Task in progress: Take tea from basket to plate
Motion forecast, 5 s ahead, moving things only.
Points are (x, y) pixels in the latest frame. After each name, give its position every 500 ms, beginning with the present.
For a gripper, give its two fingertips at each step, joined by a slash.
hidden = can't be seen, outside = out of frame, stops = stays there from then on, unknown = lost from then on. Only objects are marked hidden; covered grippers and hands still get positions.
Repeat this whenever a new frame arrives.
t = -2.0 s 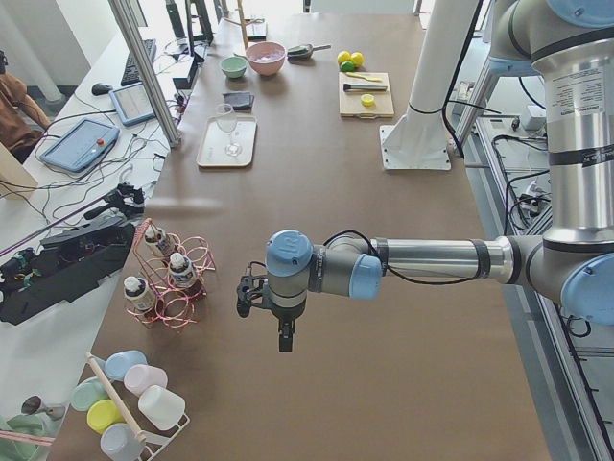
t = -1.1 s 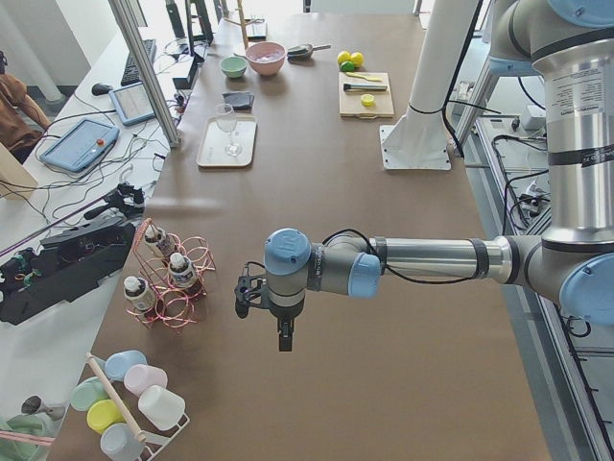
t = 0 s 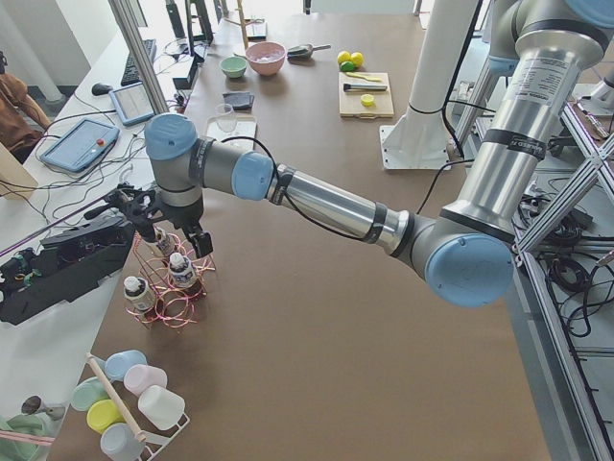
copper wire basket: (172, 279) (172, 279) (172, 279) (172, 279) (172, 279) (171, 278) (170, 277) (182, 262) (213, 226) (243, 190) (269, 166)
tea bottle with white cap: (163, 248) (163, 248) (163, 248) (163, 248) (163, 247) (164, 245) (164, 243) (175, 228) (202, 195) (229, 162) (256, 140)
tea bottle with white cap: (185, 275) (185, 275) (185, 275) (185, 275) (185, 274) (183, 272) (182, 270) (194, 254) (224, 219) (253, 184) (280, 161)
tea bottle with white cap: (142, 298) (142, 298) (142, 298) (142, 298) (142, 297) (141, 296) (140, 294) (153, 278) (187, 241) (221, 204) (250, 179)
robot's left gripper: (199, 255)/(179, 228) (172, 235)/(144, 214) (151, 235)/(118, 220) (147, 238)/(111, 227) (153, 242)/(118, 233) (158, 245)/(127, 238) (147, 243)/(137, 241) (138, 222)/(129, 220) (174, 174)/(166, 171) (226, 139)/(218, 137) (274, 119)/(267, 118)
robot's right gripper: (307, 13)/(307, 5) (307, 13)/(307, 5) (307, 14)/(307, 5) (307, 15)/(307, 6) (307, 15)/(307, 6) (307, 14)/(307, 6) (307, 14)/(307, 6) (299, 15)/(298, 7) (290, 20)/(287, 13) (291, 36)/(281, 32) (286, 38)/(273, 36)

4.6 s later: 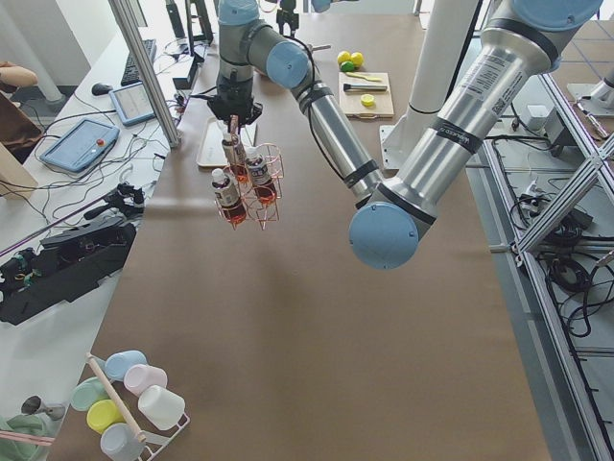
copper wire basket: (249, 182) (275, 161) (300, 140) (306, 132) (306, 131) (304, 133) stops
tea bottle with white cap: (235, 155) (262, 136) (290, 117) stops
tea bottle with white cap: (260, 177) (285, 157) (311, 138) (316, 128) (316, 125) (315, 128) (313, 130) stops
tea bottle with white cap: (228, 196) (257, 174) (285, 152) (292, 145) stops
robot's left gripper: (239, 134)/(231, 132) (281, 114)/(274, 114) (306, 99)/(300, 98) (306, 90)/(300, 90) (302, 93)/(297, 92) stops
robot's right gripper: (290, 38)/(280, 34) (285, 38)/(271, 35) (281, 35)/(264, 34) (283, 32)/(262, 28) (285, 33)/(263, 28) (290, 39)/(269, 35) (294, 53)/(273, 51) (301, 72)/(281, 70) (309, 87)/(289, 84) (305, 96)/(285, 91) (300, 100)/(281, 94)

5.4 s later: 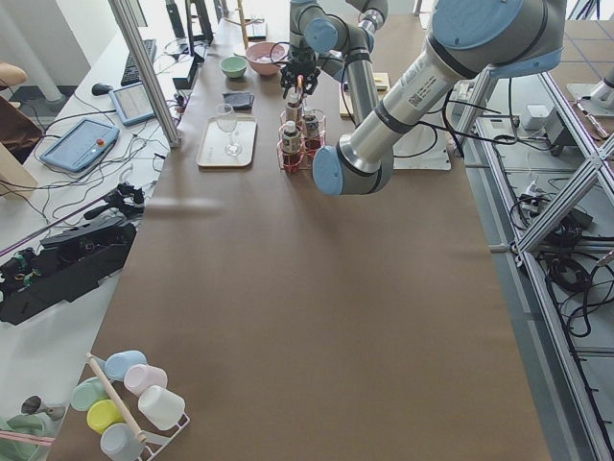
copper wire basket: (301, 135) (301, 135) (301, 135) (301, 135) (302, 135) (302, 134) (295, 139) (283, 148) (267, 169) (247, 197) (210, 241)
tea bottle with white cap: (293, 113) (292, 110) (288, 100) (281, 87) (259, 69) (238, 70) (227, 86) (229, 98) (230, 106) (232, 111) (232, 111)
tea bottle with white cap: (311, 132) (311, 132) (311, 131) (311, 131) (311, 131) (311, 131) (305, 135) (293, 144) (277, 165) (258, 194) (221, 236)
tea bottle with white cap: (291, 146) (291, 146) (291, 146) (291, 146) (291, 146) (291, 146) (284, 151) (271, 161) (251, 183) (226, 213) (187, 258)
robot's left gripper: (302, 94)/(296, 93) (302, 94)/(297, 93) (303, 93)/(297, 93) (303, 93)/(297, 93) (303, 94)/(297, 93) (303, 95)/(297, 95) (297, 96)/(291, 95) (282, 104)/(276, 104) (265, 125)/(258, 124) (236, 156)/(229, 154) (193, 198)/(185, 197)
robot's right gripper: (298, 102)/(281, 97) (292, 101)/(285, 98) (289, 89)/(282, 87) (278, 57)/(270, 55) (257, 35)/(249, 33) (226, 43)/(220, 40) (220, 69)/(215, 66) (223, 82)/(218, 78) (223, 87)/(219, 83) (226, 90)/(221, 86) (229, 91)/(221, 83)

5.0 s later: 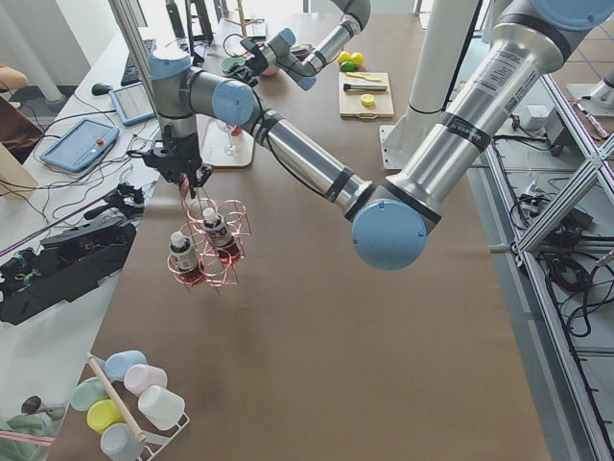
copper wire basket: (209, 242) (191, 260) (174, 278) stops
tea bottle with white cap: (221, 236) (202, 254) (182, 272) stops
tea bottle with white cap: (186, 258) (167, 278) (147, 298) (142, 300) stops
robot's left gripper: (192, 199)/(184, 198) (158, 229)/(150, 228) (146, 245)/(137, 244) (140, 255)/(131, 253) (145, 248)/(112, 241) (170, 226)/(137, 211) (223, 240)/(202, 215) (251, 278)/(243, 248) (291, 324)/(283, 292) (303, 339)/(296, 305) (305, 342)/(297, 308)
robot's right gripper: (229, 91)/(221, 83) (230, 87)/(218, 76) (233, 84)/(219, 75) (234, 67)/(220, 61) (249, 49)/(235, 42) (266, 37)/(258, 30) (286, 28)/(282, 22) (299, 26)/(298, 19) (312, 21)/(312, 14) (317, 14)/(317, 6) (318, 13)/(317, 4)

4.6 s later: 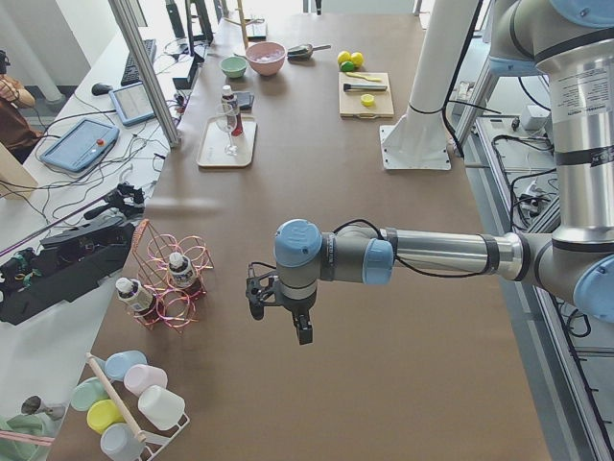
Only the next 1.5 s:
robot's left gripper: (303, 339)/(295, 305) (306, 343)/(298, 309) (308, 346)/(299, 312) (312, 350)/(302, 316)

